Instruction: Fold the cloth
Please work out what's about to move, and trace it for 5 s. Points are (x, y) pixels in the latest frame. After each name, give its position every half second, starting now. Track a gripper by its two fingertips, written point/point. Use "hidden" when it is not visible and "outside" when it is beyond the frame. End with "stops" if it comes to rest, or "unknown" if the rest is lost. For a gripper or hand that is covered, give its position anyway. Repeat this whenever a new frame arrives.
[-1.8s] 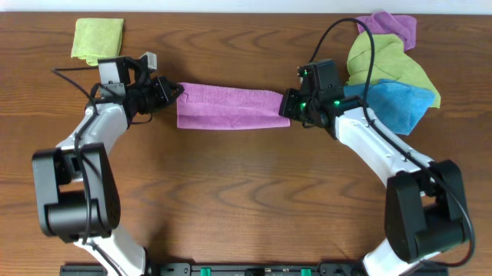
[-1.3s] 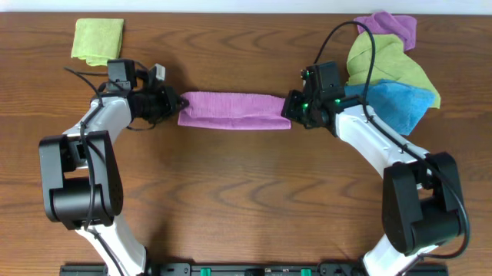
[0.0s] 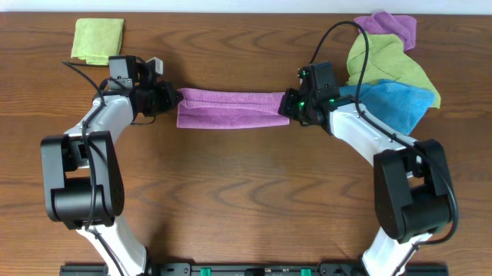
robot's left gripper: (181, 97)/(181, 97) (181, 109)/(182, 109) (165, 109)/(184, 104) (168, 74)/(168, 74) (171, 78)/(172, 78) (178, 102)/(179, 102) (185, 111)/(186, 111) (189, 115)/(189, 115) stops
robot's right gripper: (283, 105)/(283, 105) (284, 110)/(284, 110) (281, 98)/(301, 105) (291, 75)/(291, 75) (286, 82)/(286, 82) (290, 86)/(290, 86) (291, 86)/(291, 86) (292, 86)/(292, 86) (279, 102)/(302, 106) (276, 97)/(294, 105) (268, 97)/(281, 104)

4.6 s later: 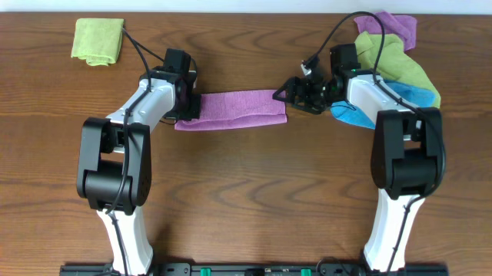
purple cloth: (231, 110) (231, 110) (230, 111) (235, 103) (240, 103) stops
robot's left gripper: (189, 115)/(189, 115) (189, 115)/(189, 115) (189, 115)/(189, 115) (202, 113)/(203, 113) (222, 114)/(223, 114) (232, 114)/(232, 114) (195, 88)/(195, 88) (145, 119)/(146, 119) (144, 132)/(144, 132) (136, 126)/(137, 126) (162, 127)/(175, 125)
robot's right gripper: (274, 96)/(292, 105) (268, 98)/(280, 104) (272, 107)/(272, 107) (264, 79)/(264, 79) (251, 93)/(251, 93) (255, 95)/(255, 95) (255, 91)/(255, 91) (247, 102)/(247, 102) (221, 117)/(230, 109) (202, 120)/(217, 107) (268, 67)/(268, 67)

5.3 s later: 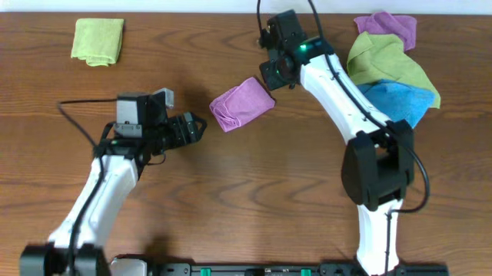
purple cloth: (242, 104) (242, 104) (242, 104) (240, 106) (235, 110) (231, 114) (229, 107) (135, 18) (77, 11) (95, 25) (101, 36)
robot's left gripper: (182, 130)/(207, 123) (203, 128)/(226, 120) (205, 128)/(227, 119) (209, 126)/(231, 117) (208, 126)/(230, 117) (215, 126)/(222, 123) (218, 111)/(218, 111) (126, 26)/(126, 25) (76, 17)/(76, 16) (90, 26)/(90, 25) (101, 50)/(96, 24)
robot's right gripper: (273, 76)/(273, 76) (271, 86)/(271, 86) (266, 88)/(266, 88) (260, 93)/(260, 93) (251, 98)/(251, 98) (246, 102)/(246, 102) (269, 96)/(269, 96) (293, 66)/(293, 66) (286, 68)/(286, 68) stops

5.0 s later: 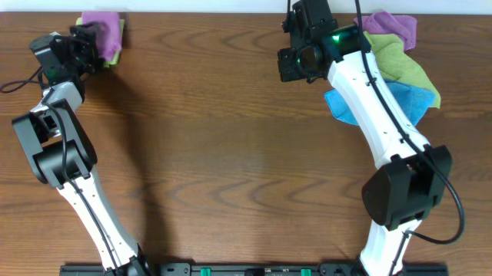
robot's left gripper: (101, 50)/(96, 24) (86, 57)/(78, 31) (60, 70)/(52, 44) (51, 66)/(82, 47) (86, 178)/(138, 175) (106, 187)/(152, 184) (115, 207)/(158, 202) (102, 179)/(147, 174) (111, 166)/(152, 162) stops
robot's right gripper: (288, 68)/(288, 68) (288, 68)/(288, 68) (285, 69)/(285, 69) (304, 81)/(304, 81) (362, 151)/(378, 146) (340, 187)/(383, 176) (339, 198)/(381, 188) (339, 211)/(381, 202) stops

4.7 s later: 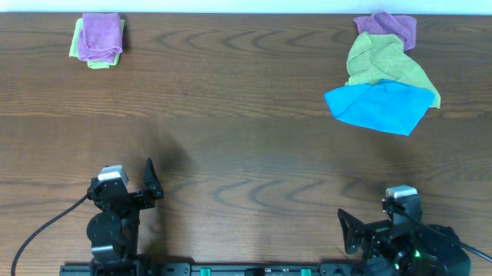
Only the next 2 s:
robot's right gripper: (339, 211)/(381, 202) (339, 211)/(381, 202) (358, 185)/(406, 182) (352, 188)/(396, 184) (345, 192)/(385, 186)

